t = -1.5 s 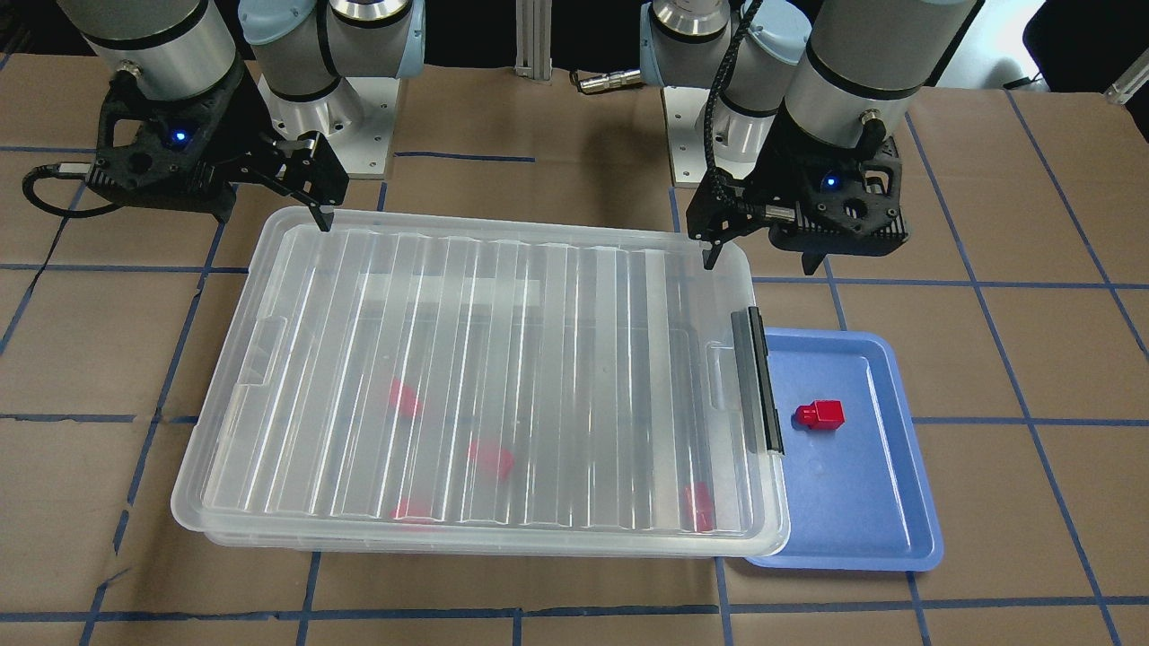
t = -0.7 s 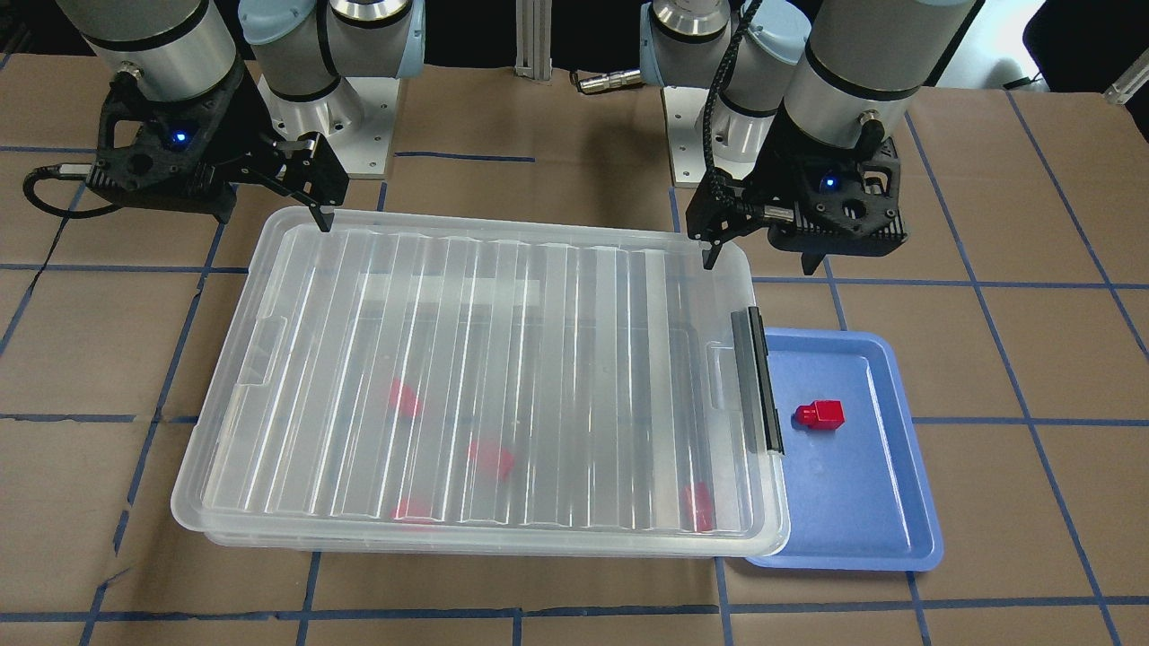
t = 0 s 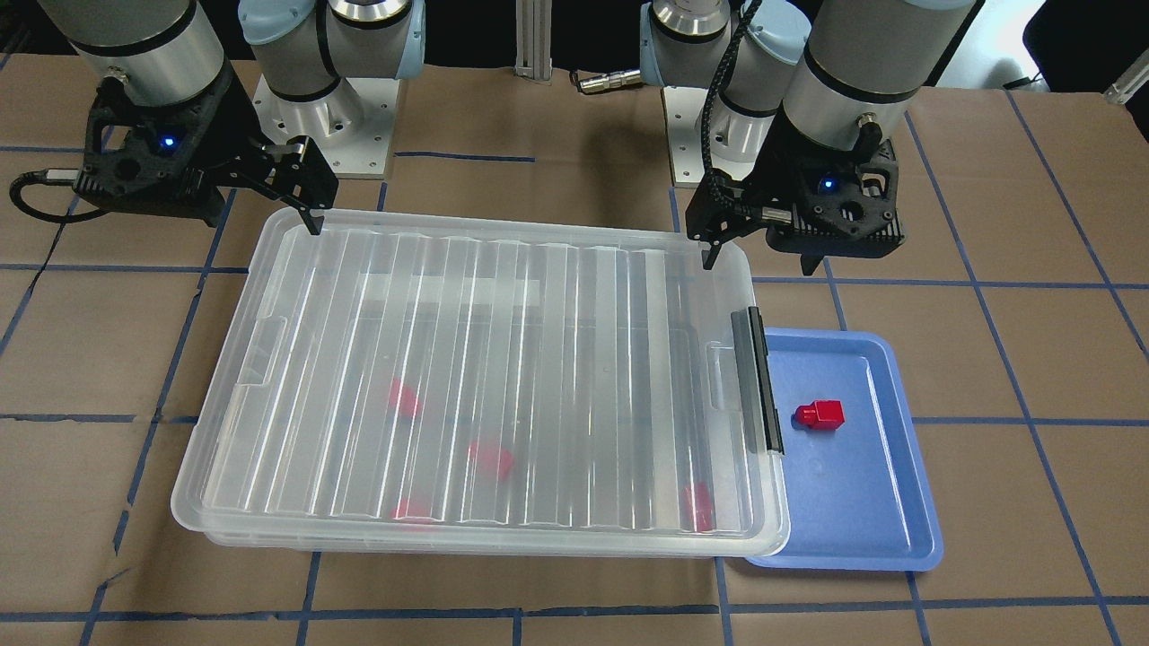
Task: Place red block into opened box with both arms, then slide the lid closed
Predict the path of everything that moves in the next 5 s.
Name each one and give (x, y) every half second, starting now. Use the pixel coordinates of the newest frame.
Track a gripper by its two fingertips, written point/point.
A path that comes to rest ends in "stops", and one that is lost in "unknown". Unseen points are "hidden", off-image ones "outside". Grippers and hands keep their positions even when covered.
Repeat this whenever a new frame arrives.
clear plastic lid: (488, 379) (488, 379) (488, 379) (488, 379) (469, 377) (437, 375) (398, 374) (352, 372) (304, 369) (274, 367) (267, 366)
robot's left gripper: (799, 269)/(710, 263) (798, 275)/(708, 265) (796, 279)/(708, 256) (806, 289)/(718, 260) (810, 302)/(727, 266) (862, 328)/(788, 278) (882, 361)/(822, 300) (896, 394)/(856, 326) (883, 424)/(859, 359) (856, 425)/(842, 365) (829, 427)/(820, 370)
robot's right gripper: (310, 227)/(217, 220) (253, 262)/(166, 255) (253, 307)/(175, 300) (259, 313)/(184, 308) (250, 319)/(174, 318) (207, 320)/(130, 322) (164, 317)/(86, 319) (122, 312)/(44, 313) (72, 302)/outside (38, 293)/outside (20, 276)/outside

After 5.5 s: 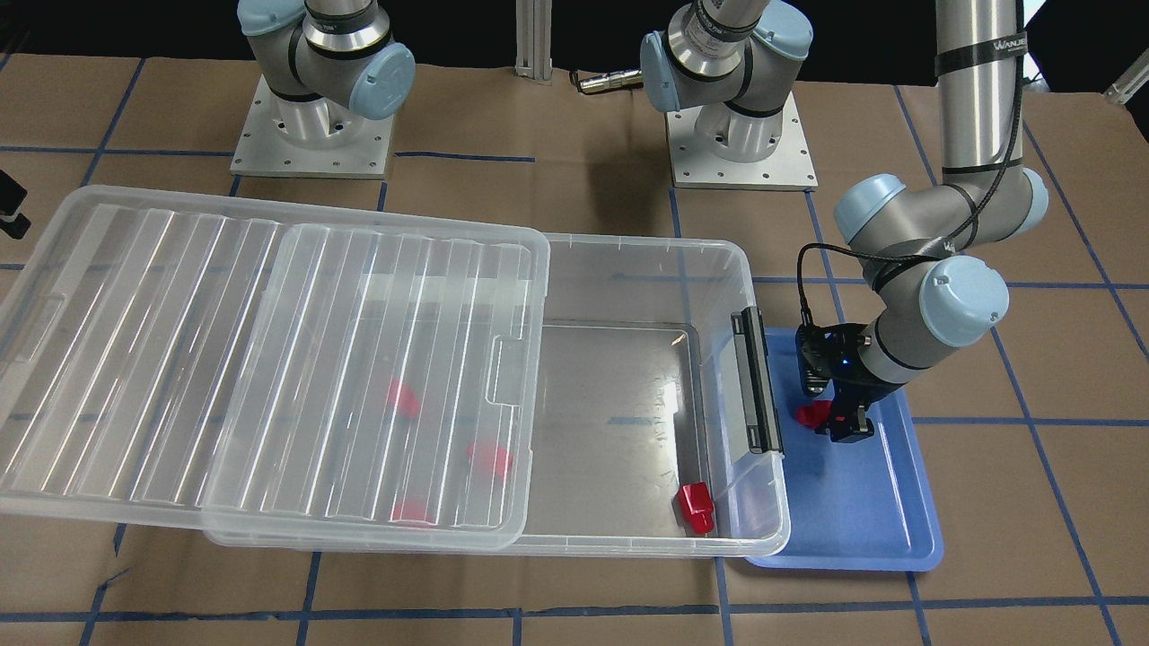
red block: (819, 415) (825, 409) (803, 392) (765, 368) (727, 343) (698, 358) (669, 378) (640, 397) stops
robot's left gripper: (820, 432)/(812, 383) (821, 421)/(818, 399) (840, 401)/(836, 377) (830, 368)/(826, 341) (739, 358)/(733, 331) (673, 376)/(670, 351) (648, 402)/(645, 379) (637, 411)/(634, 388) (643, 418)/(638, 369) (665, 369)/(657, 310) (706, 294)/(684, 231)
robot's right gripper: (21, 231)/outside (110, 195)/(13, 180) (266, 194)/(170, 183) (316, 192)/(220, 184) (339, 197)/(243, 191) (334, 205)/(238, 199) (332, 207)/(236, 200) (330, 207)/(234, 200) (328, 208)/(231, 200) (325, 209)/(229, 201) (318, 210)/(222, 202)

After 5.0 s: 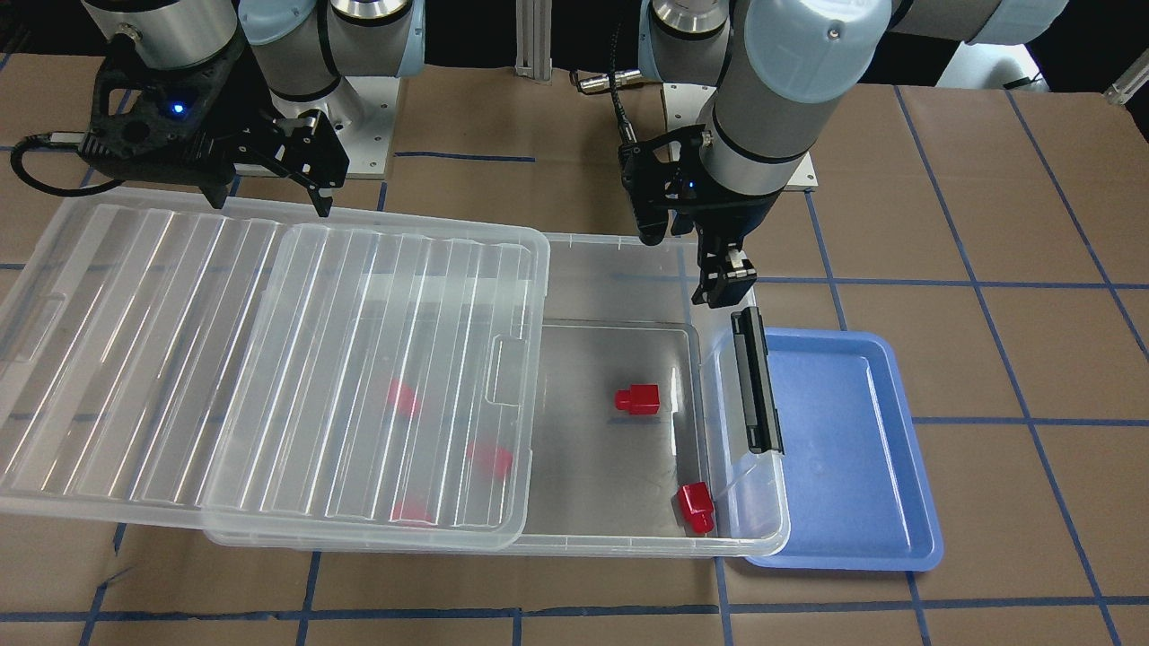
clear plastic lid: (267, 366) (267, 366) (267, 366) (267, 366) (267, 366) (267, 366) (280, 367) (297, 368) (323, 371) (348, 374) (373, 375)
robot's left gripper: (700, 301)/(680, 238) (771, 266)/(715, 216) (817, 266)/(736, 241) (821, 255)/(739, 246) (819, 256)/(737, 249) (816, 261)/(735, 253) stops
robot's right gripper: (320, 209)/(224, 201) (212, 228)/(112, 218) (41, 260)/outside outside outside outside (18, 301)/outside (36, 306)/outside (57, 313)/outside (83, 319)/(2, 315) (113, 319)/(34, 314)

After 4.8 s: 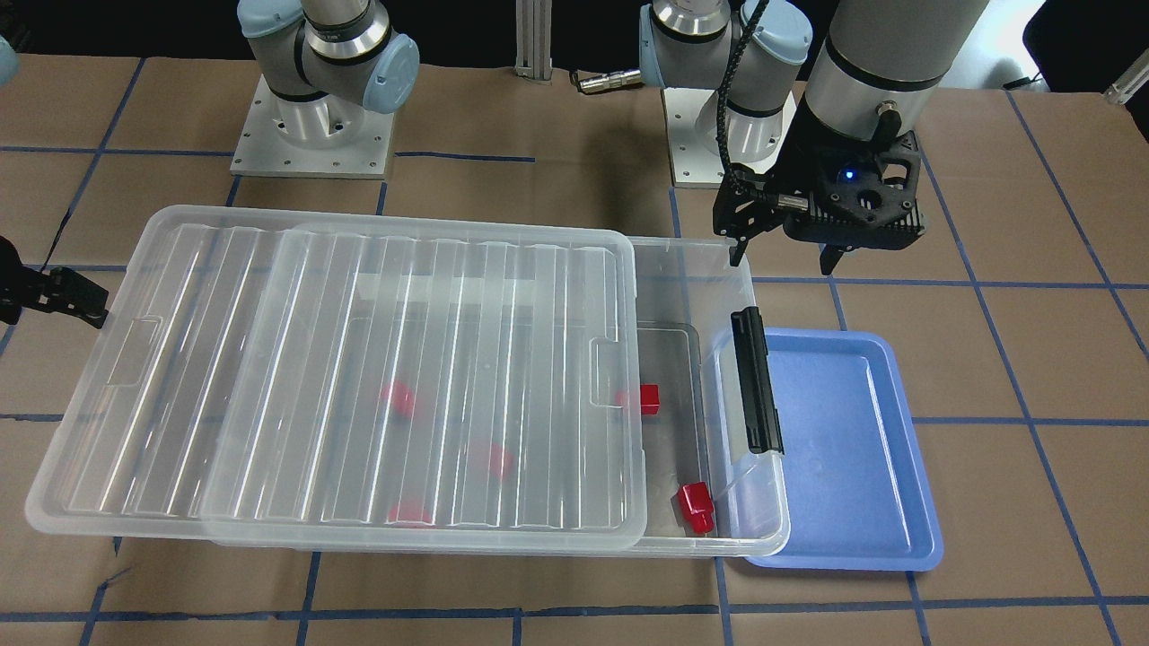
clear plastic lid: (363, 375) (387, 376) (411, 376) (436, 377) (464, 378) (473, 379) (479, 380) stops
robot's right gripper: (99, 320)/(18, 316) (131, 315)/(54, 312) (161, 316)/(83, 313) (176, 318)/(100, 315) (204, 321)/(129, 319) (220, 322)/(145, 320) (219, 323)/(143, 321) (196, 287)/(111, 283) (266, 218)/(171, 209) (322, 202)/(226, 191) (328, 199)/(235, 188)

